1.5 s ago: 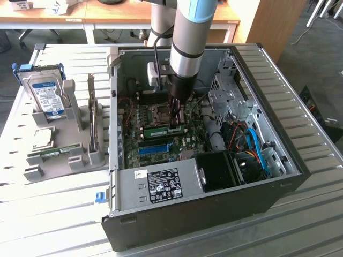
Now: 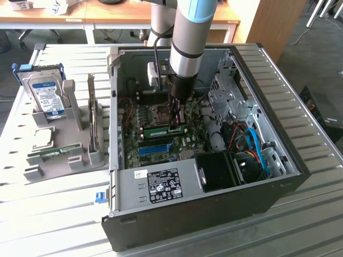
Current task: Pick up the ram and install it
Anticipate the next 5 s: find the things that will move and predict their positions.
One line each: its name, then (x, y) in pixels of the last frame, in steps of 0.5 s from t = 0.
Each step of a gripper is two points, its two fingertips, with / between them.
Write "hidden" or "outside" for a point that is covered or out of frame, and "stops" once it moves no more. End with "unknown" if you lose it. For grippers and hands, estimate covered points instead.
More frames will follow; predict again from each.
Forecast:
black robot gripper: (173, 129)/(173, 126) (174, 129)/(173, 125) (175, 127)/(172, 123) (176, 124)/(172, 119) (176, 120)/(172, 115) (177, 116)/(172, 111) (177, 112)/(172, 107) (177, 109)/(172, 104) (177, 107)/(173, 101) (177, 103)/(173, 97) (178, 99)/(173, 93)

